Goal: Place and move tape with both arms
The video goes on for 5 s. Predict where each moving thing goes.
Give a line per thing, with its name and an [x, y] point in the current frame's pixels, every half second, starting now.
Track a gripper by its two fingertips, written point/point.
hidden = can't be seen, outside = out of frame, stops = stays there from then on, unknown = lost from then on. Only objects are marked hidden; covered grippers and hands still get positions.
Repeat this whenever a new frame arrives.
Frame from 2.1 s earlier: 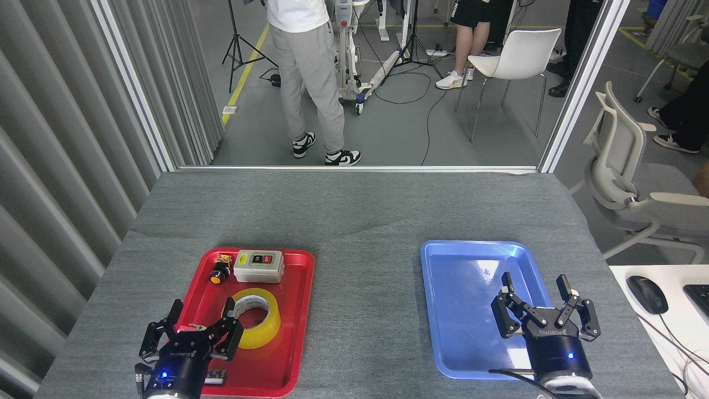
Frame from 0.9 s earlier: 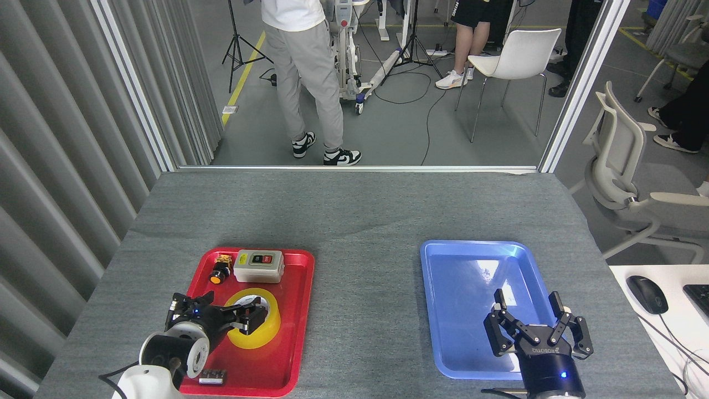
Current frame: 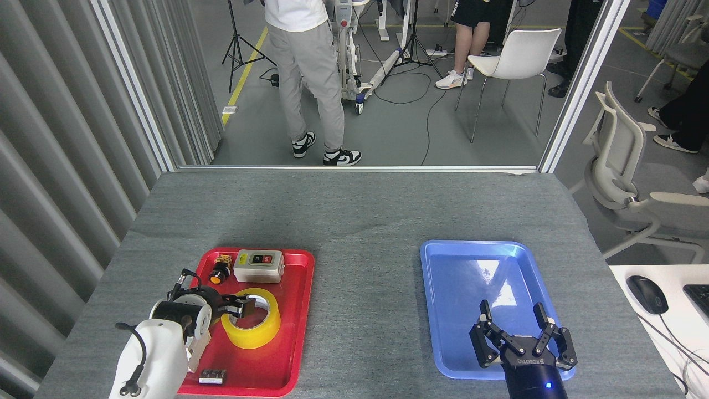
yellow tape roll: [251, 318] [251, 318] [251, 318] [251, 318] [251, 318] [251, 318] [252, 318] [255, 316] [257, 291] [297, 287] [345, 357]
robot's left gripper: [203, 291]/[244, 296] [192, 307]/[234, 313] [197, 305]/[239, 313] [208, 305]/[247, 314] [219, 308]/[251, 318] [222, 304]/[251, 313] [227, 306]/[243, 311] [237, 309]/[238, 310] [230, 275]/[230, 275] [279, 276]/[279, 276] [333, 350]/[333, 350]
robot's right gripper: [535, 303]/[485, 302] [537, 308]/[487, 303] [536, 306]/[486, 301] [530, 301]/[480, 297] [527, 300]/[478, 296] [530, 299]/[481, 295] [531, 298]/[481, 294] [530, 299]/[481, 295] [528, 303]/[479, 300] [527, 307]/[479, 301] [516, 270]/[466, 288]

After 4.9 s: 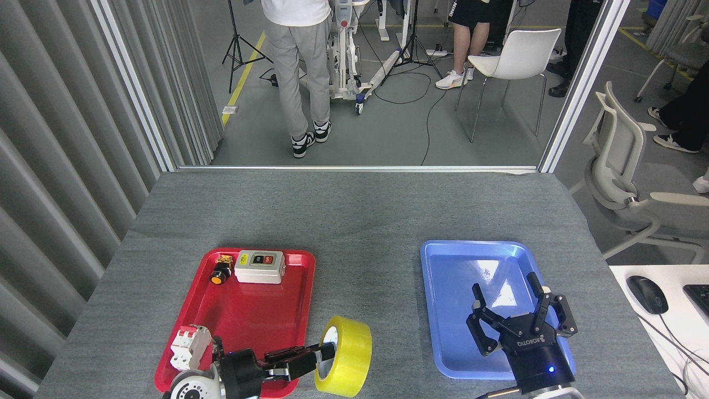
yellow tape roll: [343, 356] [351, 362] [346, 361] [344, 360] [342, 357] [341, 357] [340, 356] [340, 352] [340, 351] [341, 352] [355, 343]
robot's left gripper: [330, 347]/[330, 347] [337, 355]/[337, 355] [334, 353]/[334, 353] [331, 351]/[331, 351] [328, 348]/[328, 348] [328, 347]/[328, 347] [327, 346]/[327, 346] [326, 345]/[326, 345] [307, 343]/[324, 346] [292, 326]/[310, 328] [206, 266]/[239, 264]
robot's right gripper: [526, 273]/[475, 285] [462, 289]/[425, 331] [404, 322]/[378, 374] [382, 310]/[359, 354] [373, 310]/[350, 354] [370, 304]/[347, 344] [363, 309]/[347, 336] [356, 319]/[351, 329] [355, 322]/[353, 325] [356, 324]/[354, 327] [363, 320]/[361, 324]

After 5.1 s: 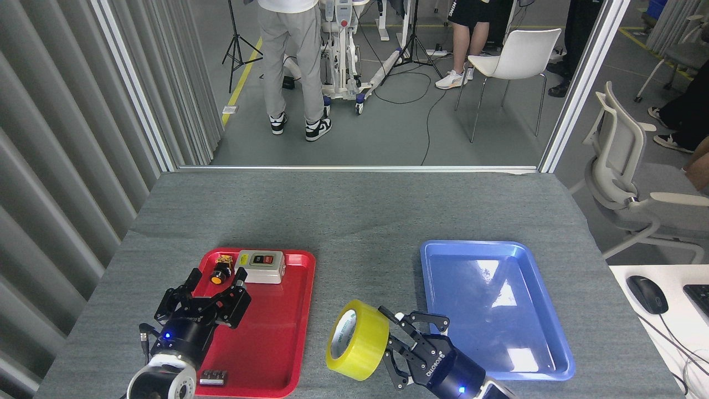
yellow tape roll: [358, 340] [430, 282] [472, 269] [497, 270] [499, 269] [498, 294] [499, 298] [497, 300] [496, 297] [494, 295] [489, 303]
robot's left gripper: [200, 269]/[242, 268] [214, 274]/[261, 276] [214, 281]/[259, 281] [209, 284]/[254, 284] [204, 285]/[249, 284] [203, 285]/[248, 283] [204, 287]/[249, 285] [204, 285]/[249, 283] [203, 284]/[248, 282] [200, 284]/[245, 282] [197, 286]/[242, 283]
robot's right gripper: [377, 312]/[374, 316] [460, 267]/[454, 270] [500, 258]/[495, 258] [528, 270]/[524, 270] [519, 277]/[515, 276] [521, 302]/[518, 302] [524, 307]/[520, 306] [523, 310]/[516, 308] [524, 308]/[512, 305] [523, 305]/[510, 302] [524, 303]/[504, 298]

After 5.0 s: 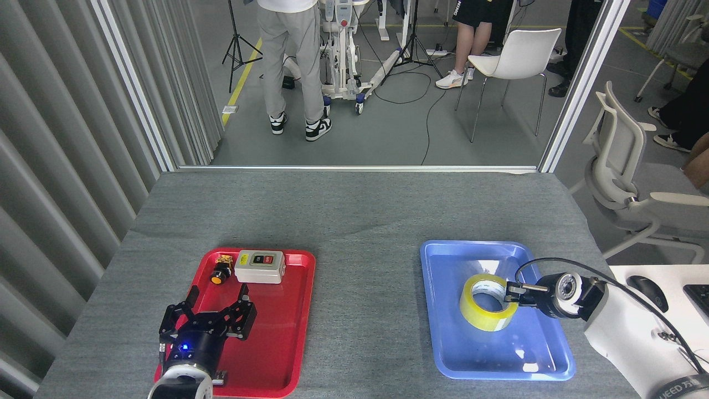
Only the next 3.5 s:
robot's left gripper: [197, 286]/[242, 283] [194, 288]/[240, 285] [193, 291]/[239, 287] [192, 293]/[238, 289] [191, 293]/[237, 289] [191, 293]/[237, 289] [182, 291]/[228, 285] [179, 290]/[225, 282]
robot's right gripper: [524, 303]/[504, 297] [550, 269]/[510, 267] [568, 269]/[520, 269] [574, 310]/[523, 307] [567, 314]/[516, 313] [564, 309]/[514, 307] stops

